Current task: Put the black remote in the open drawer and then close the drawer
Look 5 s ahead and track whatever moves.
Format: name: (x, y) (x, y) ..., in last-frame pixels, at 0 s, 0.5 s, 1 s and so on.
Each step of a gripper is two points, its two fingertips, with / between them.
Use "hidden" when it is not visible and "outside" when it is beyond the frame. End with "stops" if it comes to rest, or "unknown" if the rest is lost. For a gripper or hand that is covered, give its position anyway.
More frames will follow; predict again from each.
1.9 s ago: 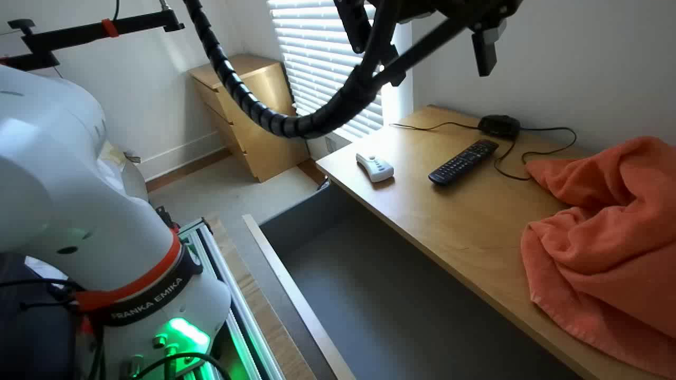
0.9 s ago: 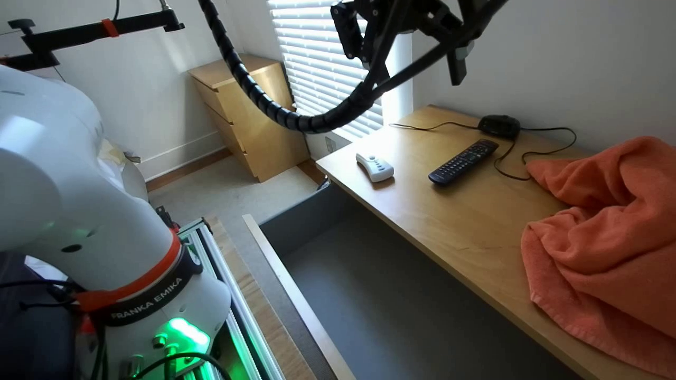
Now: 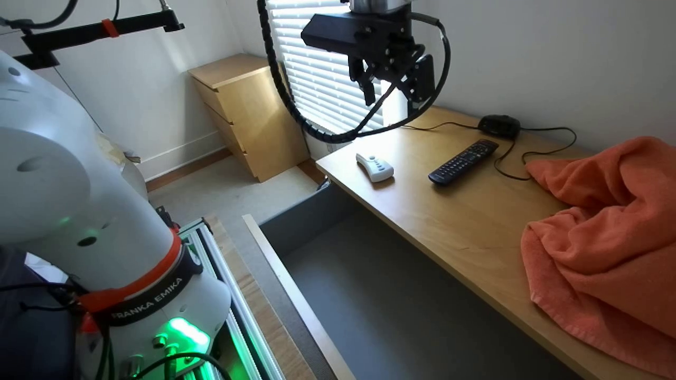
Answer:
black remote: (464, 161) (464, 161) (464, 161) (464, 161) (463, 161) (462, 161) (460, 160) (459, 156) (459, 156) (453, 165) (441, 180)
gripper: (412, 118)/(372, 106) (414, 116)/(375, 104) (432, 122)/(406, 104) (462, 139)/(437, 122) (475, 154)/(448, 138) (476, 164)/(449, 149) (472, 167)/(456, 159) (470, 165)/(455, 156) (468, 162)/(457, 151) (448, 181)/(446, 166) (426, 200)/(432, 183)

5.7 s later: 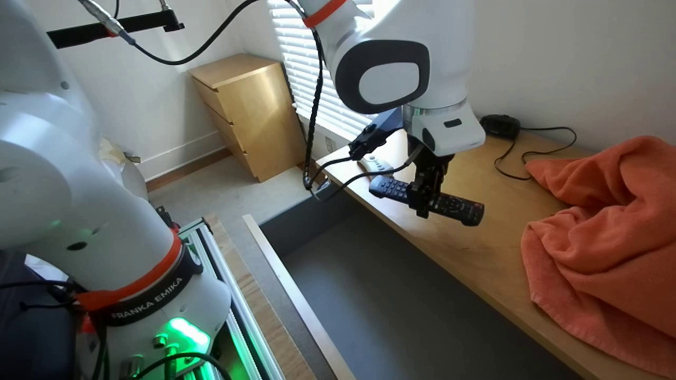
black remote: (426, 201) (414, 244) (402, 288) (401, 293) (397, 304) (396, 316) (397, 333) (401, 344) (409, 347) (415, 350) (417, 354)
gripper: (423, 216)/(432, 199) (399, 261)/(416, 244) (391, 301)/(411, 283) (389, 305)/(409, 288) (385, 316)/(404, 300) (384, 326)/(402, 311) (386, 348)/(404, 331) (388, 356)/(406, 339) (401, 357)/(417, 341) (409, 365)/(424, 348) (412, 370)/(427, 352)

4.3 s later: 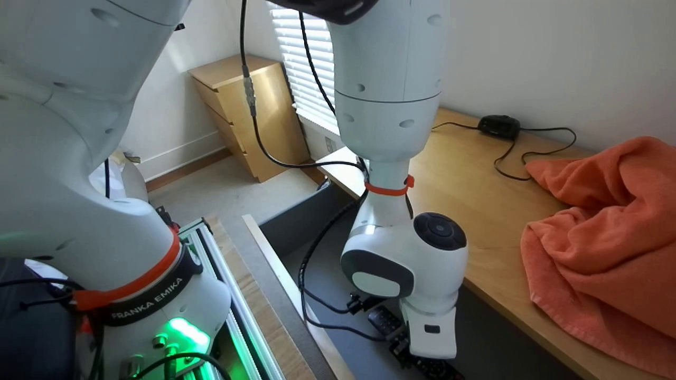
gripper: (407, 362)/(422, 345) (411, 369)/(426, 352) (410, 375)/(429, 350) (412, 377)/(435, 344) outside/(439, 352) outside/(441, 360) outside/(441, 358) outside outside outside outside

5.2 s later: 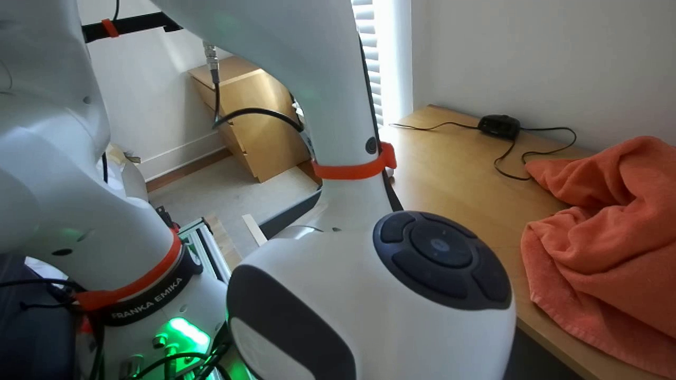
wooden drawer with grey interior: (396, 306) (396, 306) (396, 306) (399, 306) (405, 304) (416, 302) (427, 299) (434, 298) stops
gripper: outside outside outside outside outside outside outside (472, 360)/(473, 359) (469, 354)/(469, 353) (471, 369)/(474, 363) outside/(462, 362)

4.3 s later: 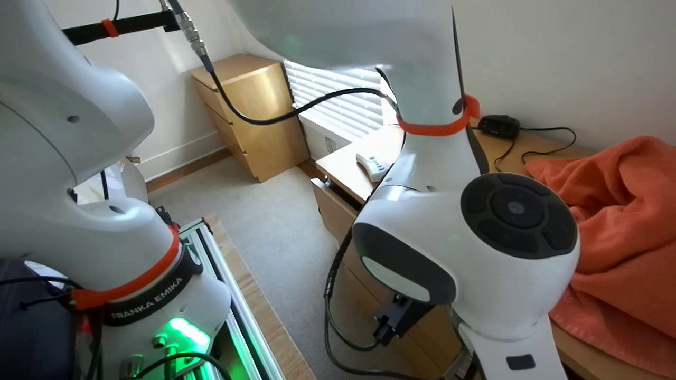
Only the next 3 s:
gripper: (475, 353)/(476, 353) outside/(464, 371) outside/(484, 337) (536, 369)/(504, 290) (542, 301)/(489, 240) (480, 231)/(434, 186) (433, 182)/(395, 148)

